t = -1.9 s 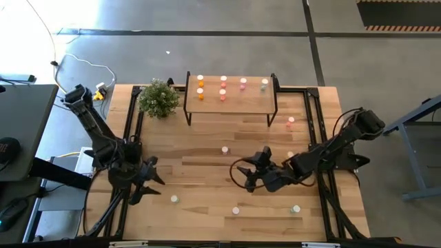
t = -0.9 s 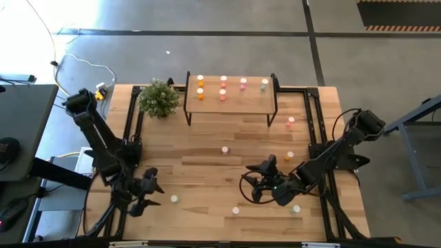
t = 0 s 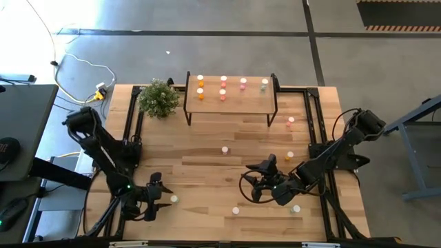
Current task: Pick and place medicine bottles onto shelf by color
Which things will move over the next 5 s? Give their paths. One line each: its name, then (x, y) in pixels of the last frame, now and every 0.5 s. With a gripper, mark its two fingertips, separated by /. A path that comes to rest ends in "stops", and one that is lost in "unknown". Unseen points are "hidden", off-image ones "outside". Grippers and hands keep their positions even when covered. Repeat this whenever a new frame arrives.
green bottle with white cap: (175, 199) (175, 199) (175, 199) (175, 199) (177, 201) (183, 195) (192, 184) (198, 170) (204, 158) (206, 151) (207, 148)
robot's left gripper: (173, 193)/(171, 204) (177, 193)/(176, 204) (179, 194)/(178, 204) (179, 196)/(178, 202) (179, 198)/(179, 203) (188, 195)/(187, 201) (195, 182)/(194, 188) (201, 168)/(201, 174) (208, 155)/(208, 161) (209, 148)/(210, 154) (210, 146)/(210, 151)
robot's right gripper: (242, 174)/(246, 167) (242, 174)/(246, 167) (242, 174)/(246, 167) (242, 174)/(246, 167) (241, 180)/(244, 172) (240, 180)/(244, 172) (237, 175)/(240, 167) (230, 170)/(232, 160) (224, 163)/(225, 150) (217, 156)/(217, 144) (212, 154)/(213, 143)

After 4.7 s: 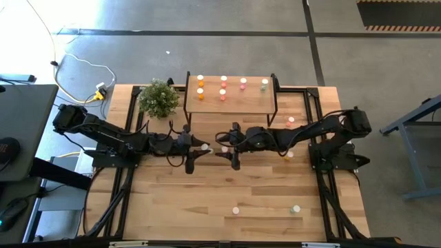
green bottle with white cap: (207, 148) (207, 149) (207, 149) (207, 149) (207, 149) (207, 149) (208, 147) (210, 145) (213, 140) (222, 130) (231, 119)
robot's left gripper: (210, 145)/(210, 151) (210, 146)/(210, 152) (210, 146)/(210, 152) (210, 146)/(210, 152) (210, 146)/(210, 152) (210, 145)/(210, 152) (209, 143)/(211, 153) (208, 140)/(210, 151) (204, 137)/(205, 149) stops
robot's right gripper: (215, 154)/(216, 142) (210, 156)/(210, 144) (206, 158)/(207, 146) (206, 155)/(207, 149) (206, 155)/(207, 150) (206, 155)/(207, 150) (207, 155)/(207, 150) (209, 154)/(209, 149) (212, 146)/(213, 142) (216, 140)/(217, 136) (231, 124)/(233, 119)

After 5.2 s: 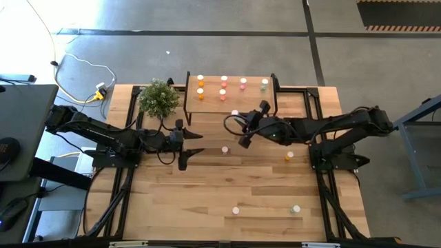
green bottle with white cap: (235, 115) (251, 109) (263, 103) (265, 101) stops
robot's right gripper: (235, 119)/(238, 114) (249, 109)/(252, 106) (256, 107)/(260, 105) (260, 102)/(264, 101) (255, 100)/(260, 99) (257, 97)/(261, 97) (260, 95)/(264, 95) stops

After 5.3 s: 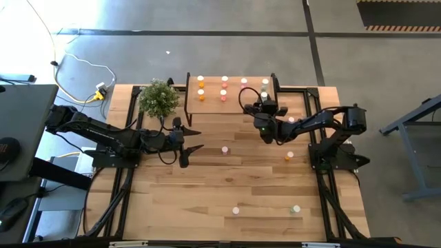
robot's left gripper: (201, 134)/(204, 145) (201, 134)/(204, 145) (201, 134)/(204, 145) (201, 134)/(203, 145) (200, 135)/(203, 146) (200, 135)/(203, 146) (190, 131)/(193, 142) (188, 127)/(190, 139) (189, 138)/(190, 148) (186, 155)/(185, 166) (183, 167)/(180, 178)
robot's right gripper: (260, 94)/(267, 94) (260, 91)/(267, 92) (264, 87)/(271, 87) (270, 86)/(278, 86) (274, 102)/(282, 99) (254, 130)/(260, 124) (248, 148)/(251, 141) (260, 136)/(263, 129) (263, 145)/(266, 139) (260, 167)/(261, 160) (251, 186)/(251, 179)

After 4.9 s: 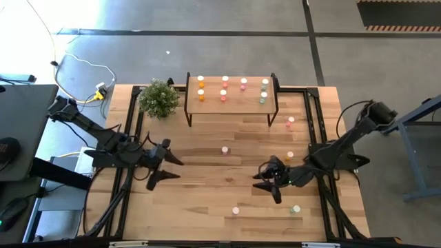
robot's right gripper: (253, 185)/(253, 178) (244, 178)/(245, 169) (240, 176)/(243, 167) (260, 187)/(264, 180) (277, 178)/(283, 174) (284, 166)/(292, 163) (286, 160)/(294, 158) (286, 154)/(295, 153) stops

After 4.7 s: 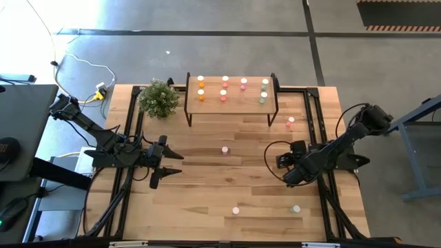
orange bottle with white cap: hidden hidden (274, 159) (264, 158) (250, 155) (239, 154) stops
robot's left gripper: (184, 159)/(182, 171) (184, 159)/(182, 171) (185, 153)/(185, 165) (193, 149)/(194, 162) (204, 156)/(206, 168) (217, 154)/(220, 166) (231, 152)/(233, 164) (235, 148)/(238, 159) (236, 148)/(238, 156) stops
robot's right gripper: (287, 154)/(293, 153) (285, 155)/(290, 154) (274, 158)/(279, 156) (265, 156)/(269, 153) (247, 156)/(251, 152) (239, 152)/(242, 148) (236, 154)/(238, 150) stops

